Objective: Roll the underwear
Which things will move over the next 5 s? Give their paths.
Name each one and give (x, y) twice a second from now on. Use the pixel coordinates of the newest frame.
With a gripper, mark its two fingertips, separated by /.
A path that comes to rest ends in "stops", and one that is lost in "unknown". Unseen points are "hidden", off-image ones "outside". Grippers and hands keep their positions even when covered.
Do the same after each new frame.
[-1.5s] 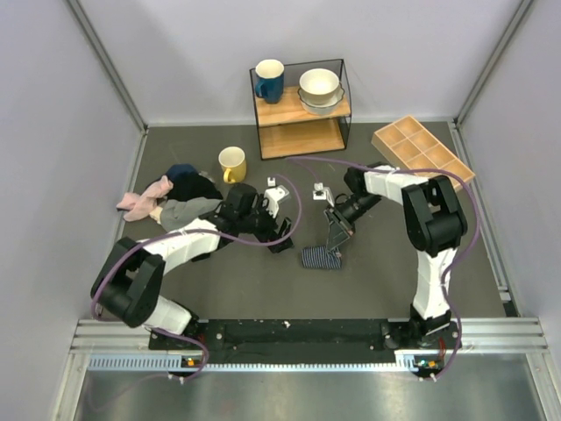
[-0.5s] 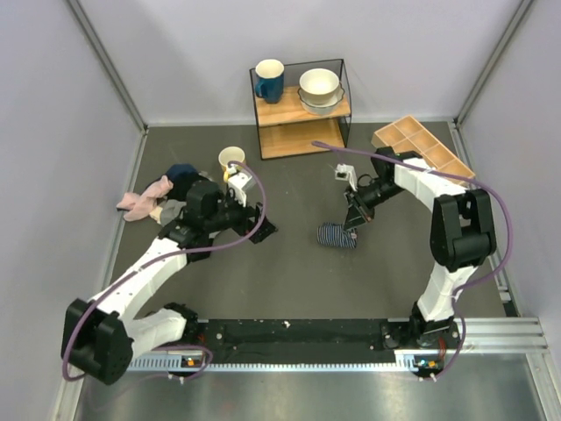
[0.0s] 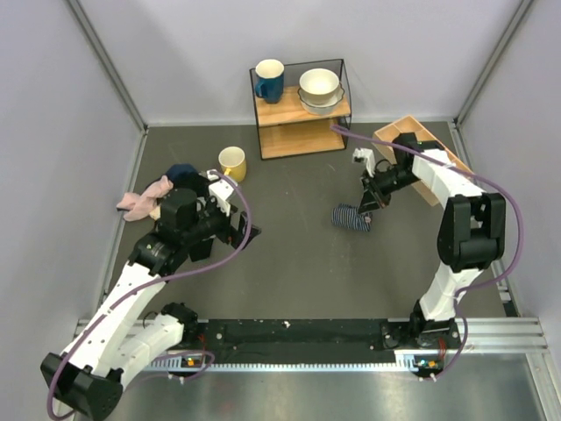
navy striped underwear: (352, 218) (386, 199) (421, 179) (441, 169) (438, 167) (435, 164) (431, 162) (430, 162) (426, 161) (421, 158) (410, 153)
wooden compartment tray: (423, 160) (423, 160) (423, 160) (423, 160) (423, 160) (423, 160) (423, 160) (423, 160) (422, 157) (418, 154) (410, 149)
robot's right gripper: (358, 212)/(358, 212) (395, 174)/(395, 174) (431, 165)/(431, 165) (446, 165)/(446, 165) (443, 161)/(444, 161) (438, 159)/(439, 159) (435, 160)/(435, 160) (438, 161)/(438, 161) (432, 158)/(432, 158) (425, 159)/(425, 159) (409, 153)/(409, 153)

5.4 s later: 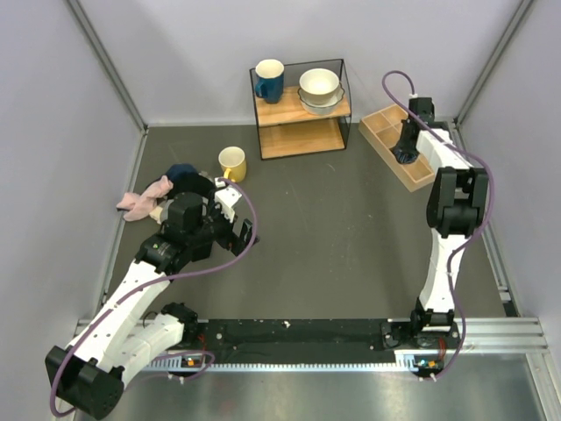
navy striped underwear: (405, 153) (405, 153) (405, 153) (399, 158) (394, 164) stops
wooden compartment tray: (407, 147) (407, 147) (407, 147) (402, 153) (397, 158) stops
robot's right gripper: (404, 153)/(404, 153) (403, 156)/(403, 156) (401, 158)/(403, 158) (391, 164)/(403, 162) (395, 163)/(406, 160) (382, 180)/(392, 174) (393, 166)/(399, 164) (393, 162)/(398, 161) (394, 167)/(394, 167) (393, 170)/(394, 170) (393, 168)/(399, 166)

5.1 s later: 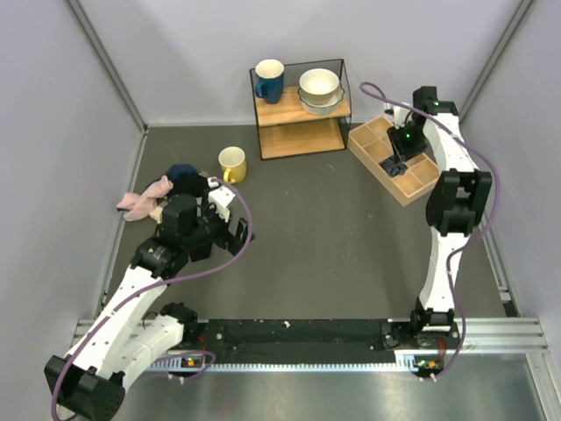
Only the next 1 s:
robot's left gripper: (232, 215)/(254, 234) (222, 214)/(247, 229) (212, 210)/(240, 223)
robot's right gripper: (396, 164)/(402, 161) (403, 149)/(433, 136) (416, 158)/(448, 156)

